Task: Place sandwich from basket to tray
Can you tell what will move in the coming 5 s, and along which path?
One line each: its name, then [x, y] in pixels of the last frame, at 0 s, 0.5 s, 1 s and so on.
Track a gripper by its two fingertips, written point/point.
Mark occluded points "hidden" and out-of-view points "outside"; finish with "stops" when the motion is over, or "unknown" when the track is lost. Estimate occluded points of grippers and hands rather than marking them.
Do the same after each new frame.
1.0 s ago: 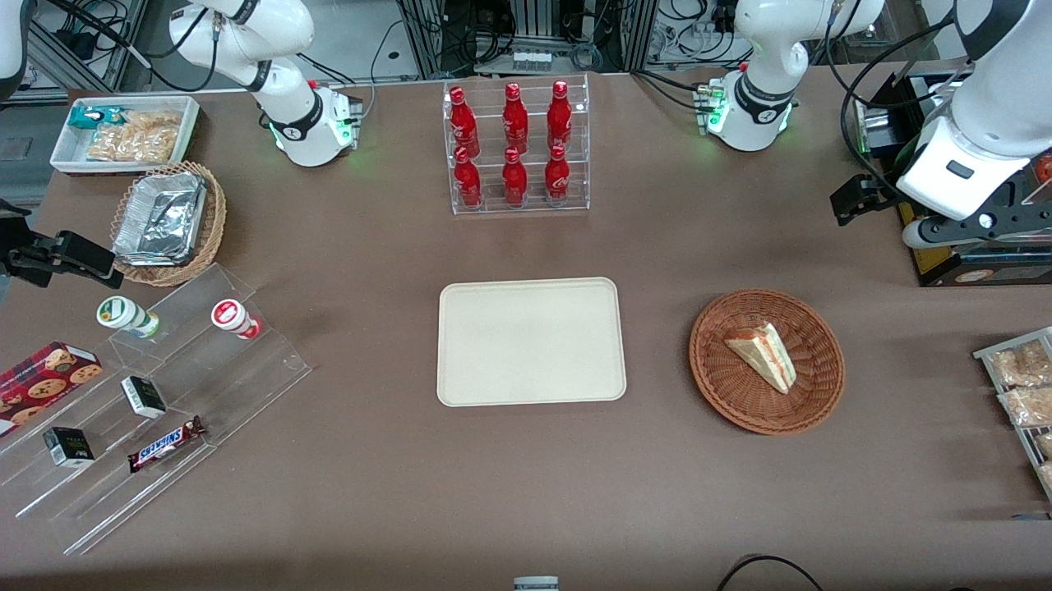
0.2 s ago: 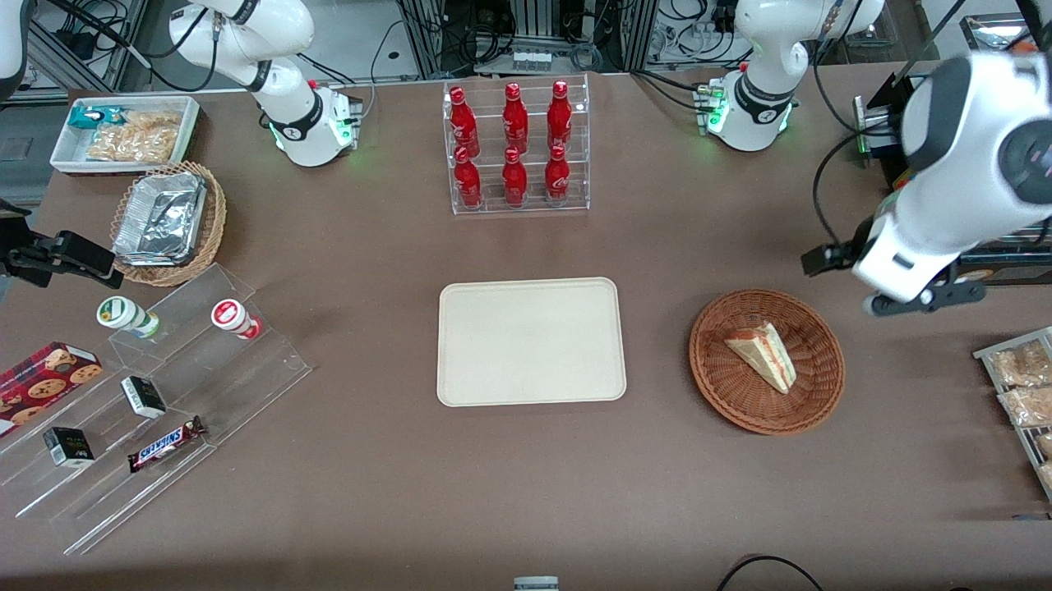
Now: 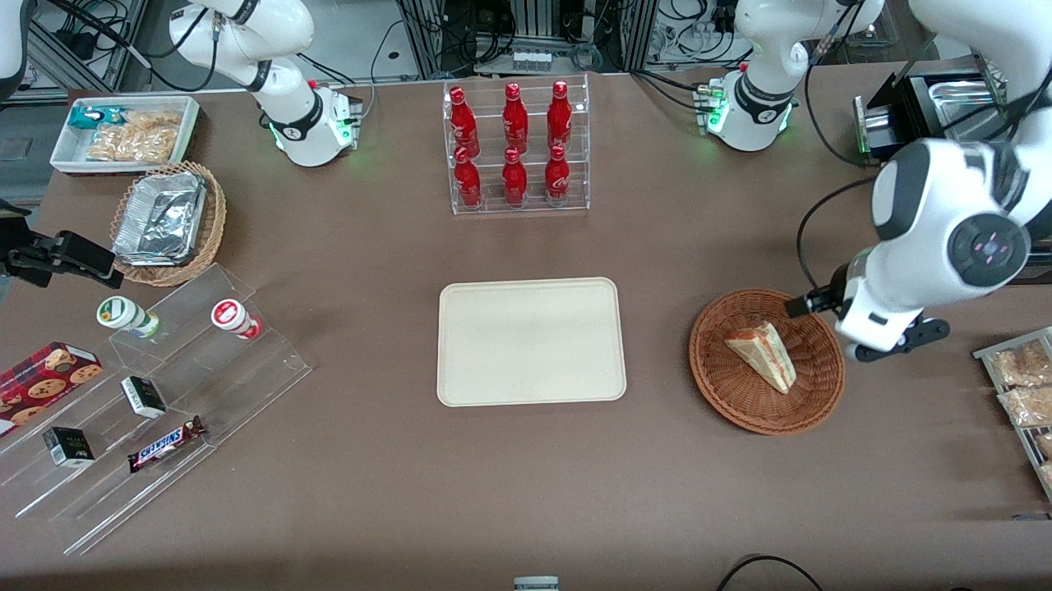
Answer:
triangular sandwich: [764, 355] [764, 355] [764, 355] [764, 355] [722, 349] [666, 337] hidden hidden [533, 322] stops
gripper: [795, 306]/[847, 289] [766, 355]/[804, 327] [753, 363]/[787, 335] [755, 360]/[770, 346] [733, 358]/[745, 351] [618, 326]/[627, 324] [531, 309]/[540, 309] [524, 319]/[548, 317] [544, 359]/[592, 353] [643, 347]/[698, 330] [767, 300]/[830, 289]

